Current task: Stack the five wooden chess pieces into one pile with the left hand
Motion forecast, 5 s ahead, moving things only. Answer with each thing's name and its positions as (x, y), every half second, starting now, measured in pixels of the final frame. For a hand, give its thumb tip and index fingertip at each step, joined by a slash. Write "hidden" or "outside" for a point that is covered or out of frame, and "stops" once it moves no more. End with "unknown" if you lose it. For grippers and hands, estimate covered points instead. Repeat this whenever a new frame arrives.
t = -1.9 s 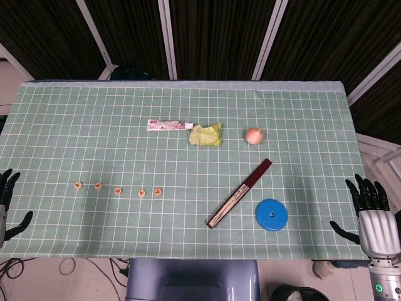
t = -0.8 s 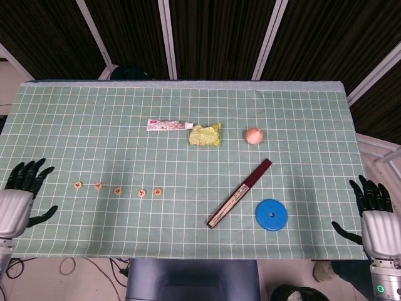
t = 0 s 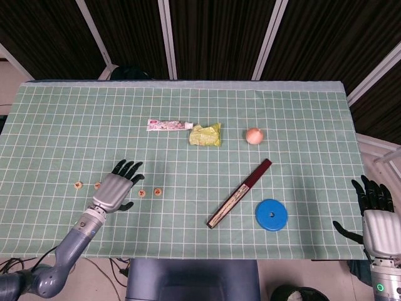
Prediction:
round wooden chess piece: (158, 191) (158, 191) (158, 191) (157, 192) (158, 193) (159, 194) (160, 194) (161, 194) (148, 188) (141, 190) (139, 191)
left robot hand: (133, 203)/(143, 177) (149, 198)/(157, 179) (152, 198)/(159, 183) (154, 197)/(160, 185) (155, 197)/(160, 187) (157, 198)/(162, 188) (158, 198)/(163, 189) (159, 198)/(164, 189) (145, 192)/(150, 182) (138, 194)/(143, 184) (136, 195)/(142, 185)

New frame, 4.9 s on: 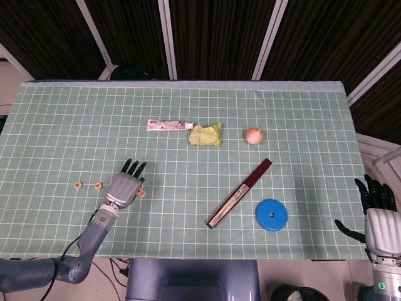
left robot hand: (135, 195)/(141, 185) (139, 196)/(145, 186) (139, 196)/(144, 186) (139, 196)/(145, 186) (139, 196)/(145, 187) (139, 196)/(145, 187) (138, 197)/(144, 187) (130, 196)/(137, 181) (117, 197)/(124, 179) (113, 197)/(118, 182) (115, 196)/(119, 184)

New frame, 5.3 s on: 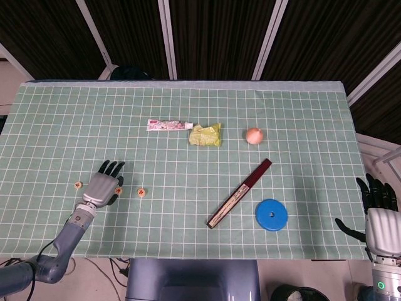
round wooden chess piece: (118, 191) (118, 191) (117, 191) (122, 190) (129, 188) (139, 190) stops
left robot hand: (117, 195)/(120, 185) (117, 195)/(120, 186) (116, 195)/(120, 186) (120, 194)/(124, 185) (128, 193)/(132, 184) (137, 195)/(142, 185) (138, 196)/(143, 186) (138, 196)/(144, 186) (139, 196)/(145, 185) (132, 194)/(138, 182) (113, 189)/(118, 176)

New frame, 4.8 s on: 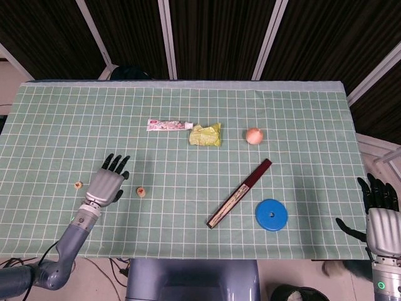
round wooden chess piece: hidden (98, 186) (98, 186) (98, 186) (98, 186) (100, 186) (114, 183) (131, 186) (140, 189) stops
left robot hand: (122, 191)/(127, 177) (101, 187)/(104, 175) (100, 190)/(103, 179) (98, 191)/(101, 181) (98, 191)/(100, 182) (100, 191)/(103, 181) (114, 188)/(117, 179) (130, 192)/(135, 181) (138, 195)/(144, 184) stops

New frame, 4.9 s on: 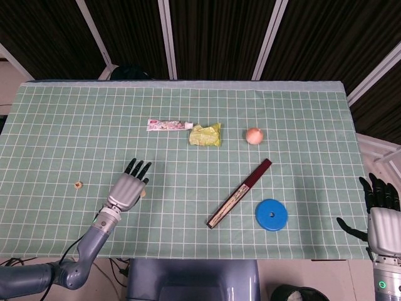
round wooden chess piece: (78, 185) (78, 185) hidden (78, 185) (78, 185) (78, 185) (76, 186) (100, 183) (123, 184) (137, 186) (137, 187)
left robot hand: (139, 196)/(145, 184) (130, 191)/(135, 178) (98, 187)/(102, 173) (83, 188)/(85, 174) (79, 190)/(80, 178) (79, 191)/(80, 180) (78, 191)/(79, 181) (100, 188)/(103, 179) (123, 189)/(127, 179) (135, 192)/(141, 181) (135, 192)/(142, 182)

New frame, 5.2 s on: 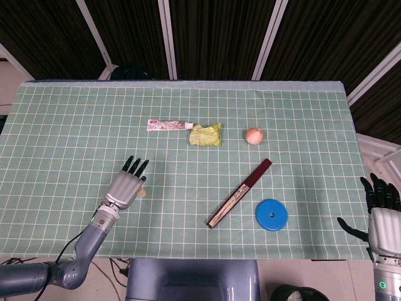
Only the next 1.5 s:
left robot hand: (135, 193)/(142, 182) (137, 193)/(144, 183) (138, 194)/(146, 183) (111, 191)/(118, 165)

